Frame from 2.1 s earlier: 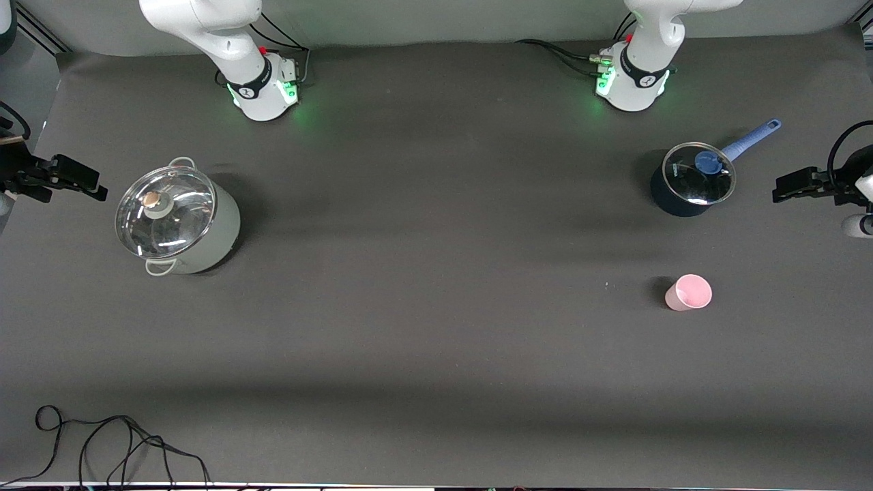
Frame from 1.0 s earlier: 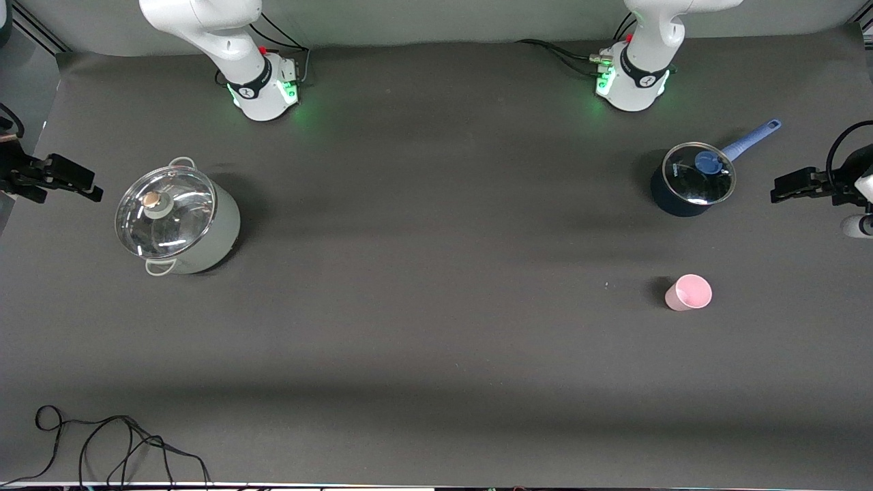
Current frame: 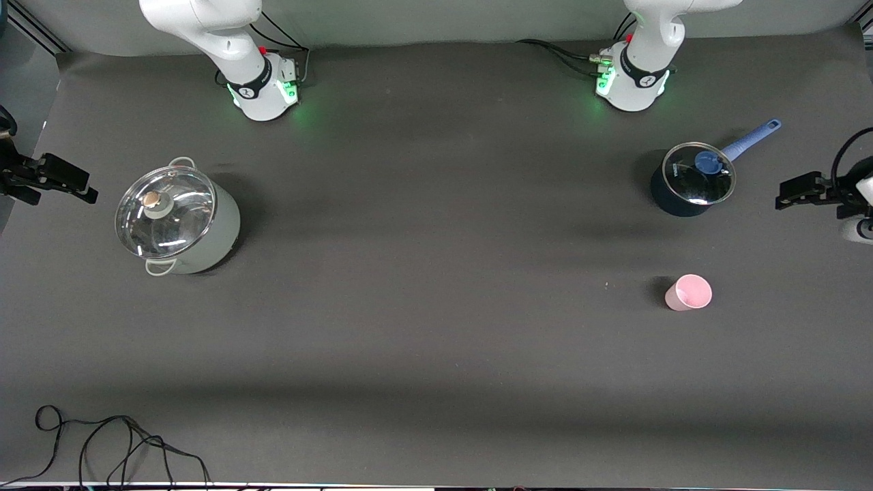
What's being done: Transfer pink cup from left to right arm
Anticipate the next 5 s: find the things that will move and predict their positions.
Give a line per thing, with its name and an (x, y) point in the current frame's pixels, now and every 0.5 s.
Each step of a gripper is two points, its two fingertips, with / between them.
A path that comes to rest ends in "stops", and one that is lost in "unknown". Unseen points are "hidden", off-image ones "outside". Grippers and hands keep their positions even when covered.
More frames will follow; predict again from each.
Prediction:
pink cup: (689, 292) (689, 292) (689, 292) (689, 292) (689, 292) (687, 291) (685, 291) (685, 291) (681, 297) (651, 334) (604, 356)
robot's left gripper: (779, 205)/(836, 214) (808, 227)/(850, 258) (797, 250)/(823, 292) (760, 269)/(778, 309) (715, 277)/(730, 314) (700, 272)/(713, 307) (674, 274)/(686, 309) (665, 280)/(677, 312) (664, 290)/(673, 314) (646, 320)/(656, 348) (584, 366)/(598, 397)
robot's right gripper: (41, 201)/(94, 200) (40, 201)/(92, 200) (26, 200)/(78, 201) (17, 196)/(69, 197) (16, 195)/(69, 196) (18, 196)/(70, 198) (23, 203)/(75, 205) (38, 207)/(90, 207) (33, 207)/(86, 207) stops

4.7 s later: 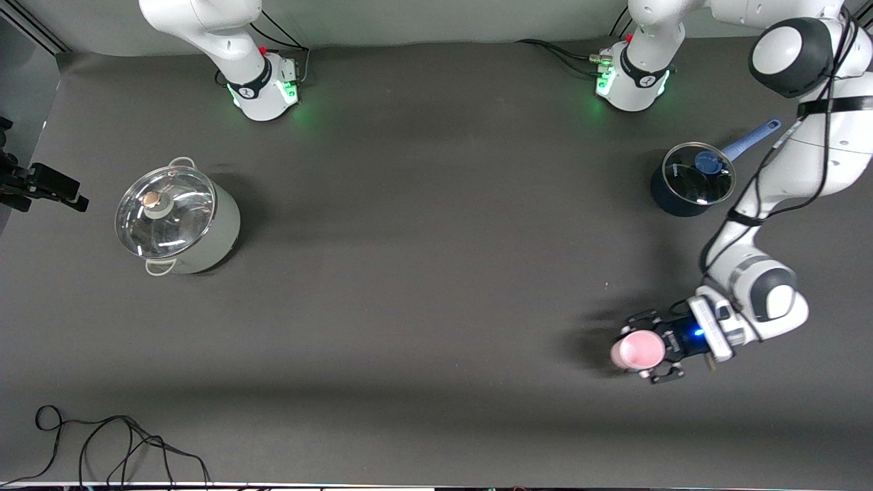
pink cup: (637, 351) (576, 361) (514, 370) (455, 374) (407, 334) (365, 297) (356, 288) stops
robot's left gripper: (614, 343)/(626, 372) (559, 381)/(574, 413) (492, 387)/(512, 418) (426, 370)/(451, 399) (375, 331)/(400, 357) (343, 298)/(369, 324) (334, 291)/(361, 314) stops
robot's right gripper: (32, 208)/(85, 208) (28, 208)/(81, 208) (28, 209)/(82, 209) (29, 209)/(82, 208) (32, 209)/(85, 208) (40, 210)/(94, 208) (75, 229)/(130, 222) (139, 250)/(195, 240) (202, 262)/(247, 281) (250, 242)/(280, 279) (299, 228)/(323, 270)

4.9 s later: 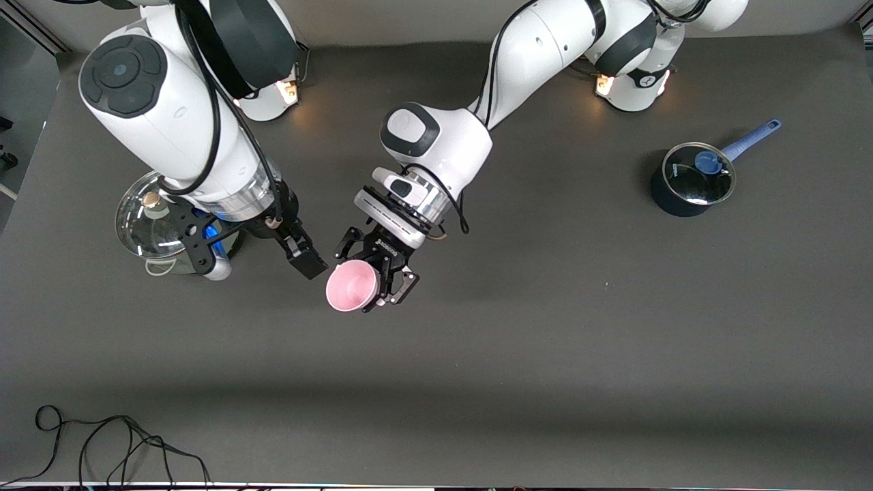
pink cup: (353, 285) (353, 285) (353, 285) (353, 285) (351, 284) (351, 283) (333, 295) (266, 324) (174, 333) (126, 306) (143, 297)
robot's left gripper: (334, 292)/(361, 314) (334, 292)/(361, 314) (334, 292)/(361, 314) (334, 292)/(361, 314) (333, 291)/(360, 313) (332, 290)/(358, 312) (328, 282)/(367, 314) (359, 325)/(397, 362) (439, 357)/(470, 407) (598, 290)/(615, 346) (696, 212)/(732, 259)
robot's right gripper: (298, 229)/(322, 270) (315, 247)/(338, 288) (321, 260)/(342, 299) (330, 254)/(350, 289) (340, 270)/(343, 275) (340, 270)/(342, 273) (331, 277)/(332, 279) (260, 311)/(261, 312) (147, 332)/(149, 334) (98, 303)/(101, 303) (120, 306)/(123, 306)

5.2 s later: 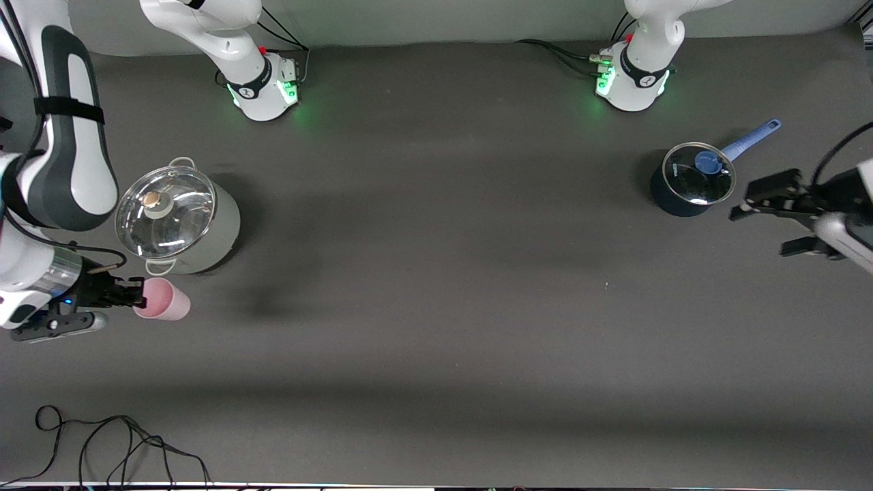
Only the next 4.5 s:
pink cup: (161, 300) (192, 315) (207, 329) stops
robot's left gripper: (733, 217)/(781, 249) (755, 223)/(805, 226) (757, 213)/(809, 211) (744, 206)/(798, 203) (739, 206)/(794, 207) (736, 214)/(790, 215) stops
robot's right gripper: (143, 305)/(145, 304) (175, 318)/(177, 318) (191, 333)/(193, 332) (184, 338)/(196, 335) (165, 333)/(200, 326) (144, 320)/(182, 310) (93, 278)/(139, 271) (57, 232)/(107, 231) (53, 215)/(104, 213) (63, 206)/(114, 205)

